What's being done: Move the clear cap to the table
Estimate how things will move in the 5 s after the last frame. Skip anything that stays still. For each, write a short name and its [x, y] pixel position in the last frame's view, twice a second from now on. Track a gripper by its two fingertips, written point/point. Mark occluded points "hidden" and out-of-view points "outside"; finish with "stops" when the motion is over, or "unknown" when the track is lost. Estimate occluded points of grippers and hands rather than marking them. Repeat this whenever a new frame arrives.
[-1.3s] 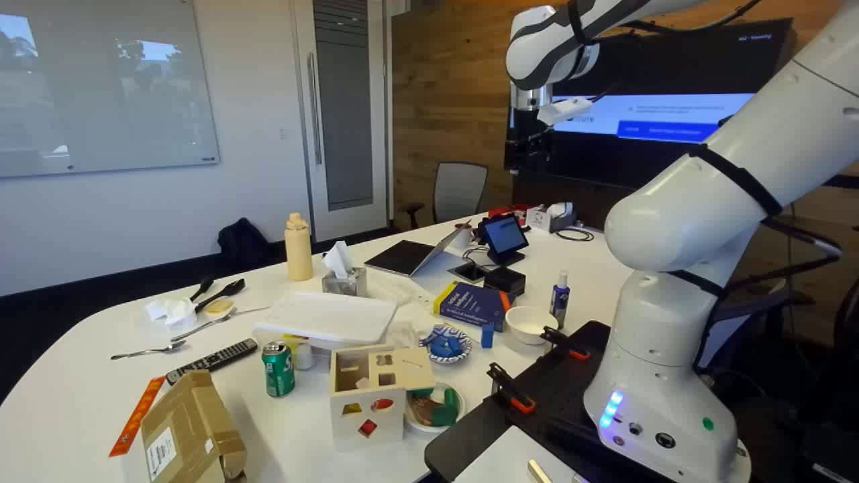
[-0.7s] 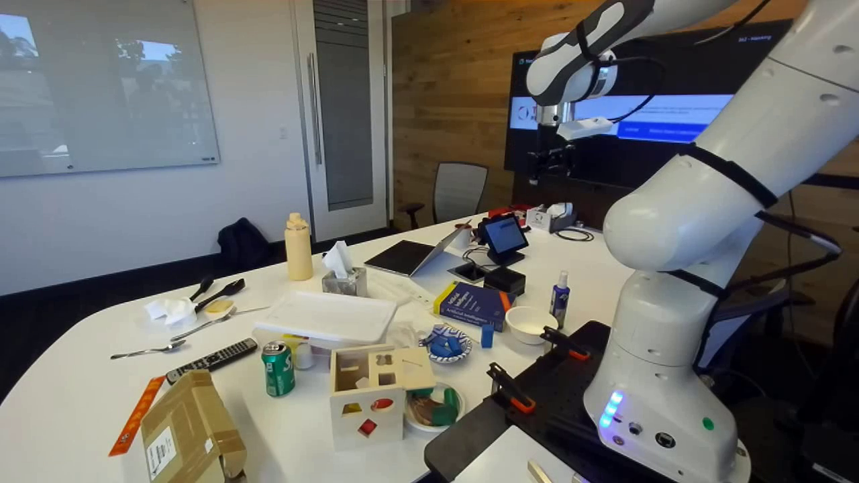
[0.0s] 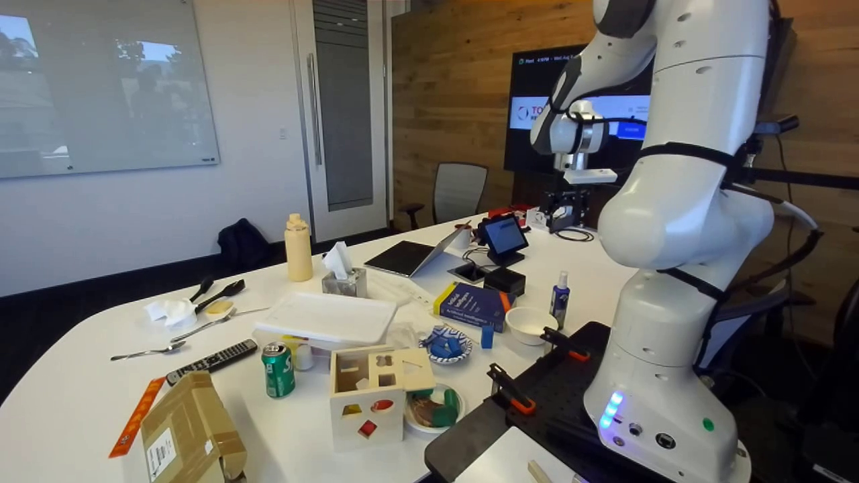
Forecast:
gripper: [576, 224]/[550, 226] [587, 249]/[561, 252] [586, 267]/[560, 269] [579, 275]/[554, 278] [571, 280]/[557, 281] [568, 280]/[561, 280] [569, 276]/[561, 277] [566, 262]/[559, 263] [565, 262]/[558, 263] [561, 276]/[554, 276] [562, 285]/[555, 286]

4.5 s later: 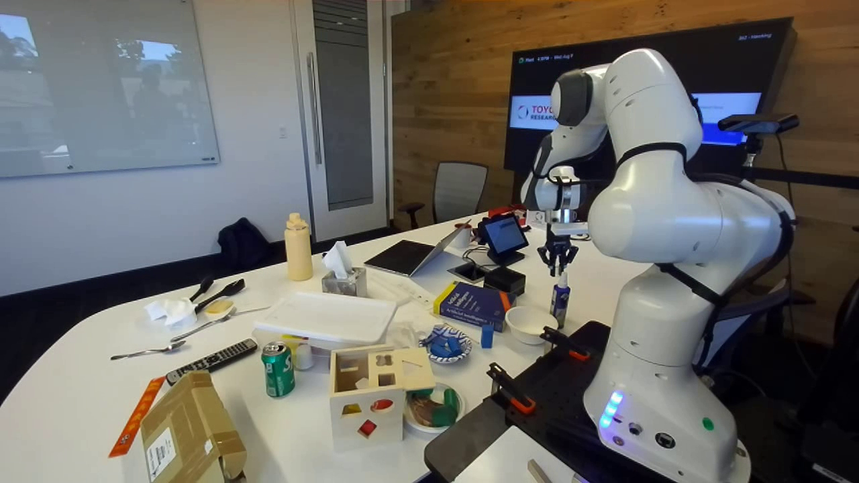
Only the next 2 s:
gripper: [561, 275]/[554, 276] [562, 285]/[555, 285] [563, 289]/[556, 289] [563, 292]/[556, 292] [566, 304]/[559, 305]

